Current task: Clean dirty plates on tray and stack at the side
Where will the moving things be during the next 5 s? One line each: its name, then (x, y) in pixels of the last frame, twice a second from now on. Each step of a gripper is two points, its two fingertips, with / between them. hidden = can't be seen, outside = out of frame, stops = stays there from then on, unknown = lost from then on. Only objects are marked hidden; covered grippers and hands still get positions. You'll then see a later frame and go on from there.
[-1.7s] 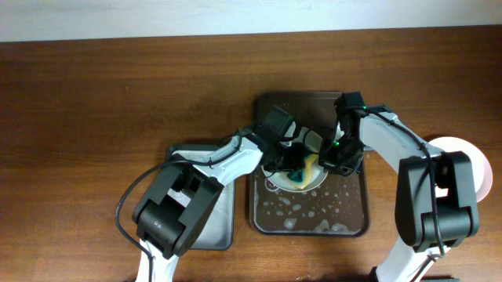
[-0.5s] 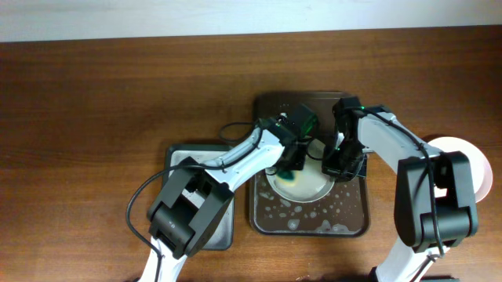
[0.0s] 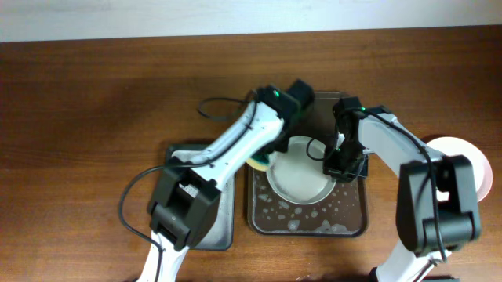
green and yellow sponge: (262, 157) (224, 170) (205, 179) (202, 177) (203, 179) (203, 183) stops
white plate: (300, 170) (313, 160) (320, 153) (320, 151) (321, 149) (323, 145) (324, 145) (340, 141) (389, 139) (457, 167) hidden
robot's left gripper: (261, 146)/(261, 146) (215, 136)/(215, 136) (202, 176)/(202, 176) (199, 170)/(204, 169) (188, 176)/(209, 173) (183, 160)/(221, 157) stops
robot's right gripper: (335, 180)/(336, 180) (355, 156)/(355, 156) (358, 155)/(358, 155) (353, 154)/(353, 154) (354, 153)/(355, 153) (357, 148)/(357, 148) (358, 149)/(358, 149) (359, 150)/(359, 150) (441, 157)/(441, 157) (476, 190)/(481, 205) (417, 134)/(433, 143)

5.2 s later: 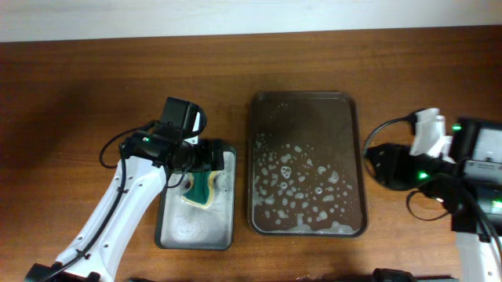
robot's left gripper: (183, 160)/(221, 157) (184, 161)/(222, 158) (184, 161)/(222, 158) (184, 161)/(222, 158) (184, 161)/(222, 158) (184, 161)/(222, 158) (183, 161)/(222, 158) (136, 157)/(179, 159) (137, 175)/(177, 174) (141, 179)/(180, 178) (141, 179)/(180, 178)
robot's right gripper: (367, 153)/(385, 154) (336, 168)/(367, 165) (342, 184)/(381, 170) (344, 195)/(384, 175) (336, 194)/(375, 177) (331, 181)/(370, 166) stops

